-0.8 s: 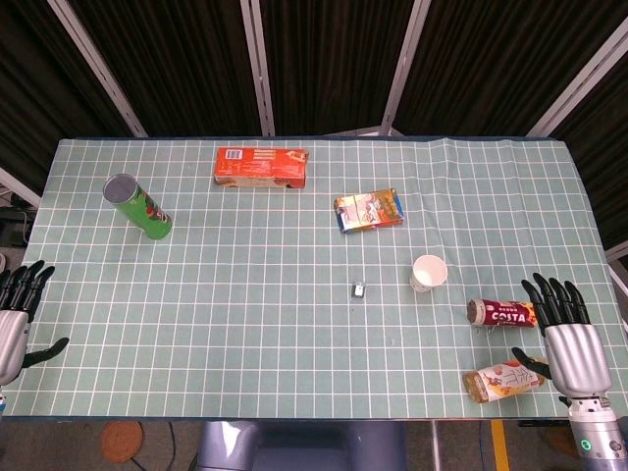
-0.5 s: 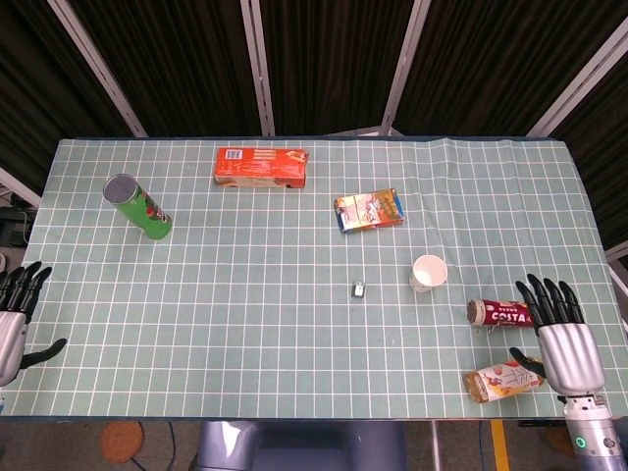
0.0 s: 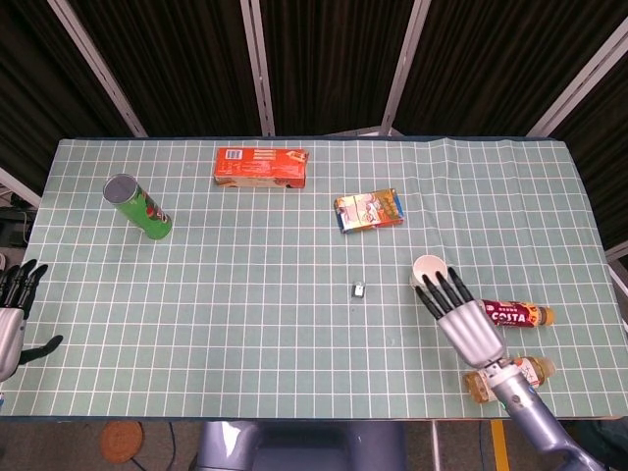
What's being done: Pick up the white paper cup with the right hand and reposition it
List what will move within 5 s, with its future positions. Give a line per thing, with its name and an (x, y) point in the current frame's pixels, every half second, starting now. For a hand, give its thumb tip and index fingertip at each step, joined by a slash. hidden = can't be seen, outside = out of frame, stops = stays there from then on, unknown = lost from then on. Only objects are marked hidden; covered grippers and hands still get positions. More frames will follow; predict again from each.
white paper cup: (428, 273) (428, 273) (429, 273) (429, 272) (407, 292) (383, 319) (380, 328) (387, 327) (394, 325) (399, 326) (380, 313)
right robot hand: (440, 326)/(416, 287) (416, 295)/(380, 274) (426, 290)/(390, 270) (432, 286)/(398, 267) (409, 305)/(384, 276) (388, 332)/(366, 293) (384, 342)/(358, 304) (383, 347)/(352, 323) (382, 349)/(347, 333) (384, 344)/(354, 323) (369, 328)/(345, 297)

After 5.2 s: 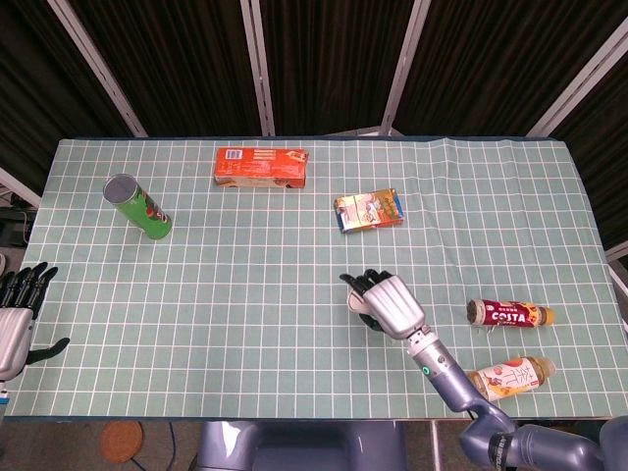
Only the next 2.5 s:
white paper cup: (366, 301) (365, 267) (359, 270) (358, 270) (362, 282) (364, 287)
right robot hand: (360, 315)/(341, 277) (353, 276)/(354, 234) (346, 279)/(348, 236) (345, 281)/(348, 234) (346, 292)/(350, 236) (388, 301)/(389, 237)

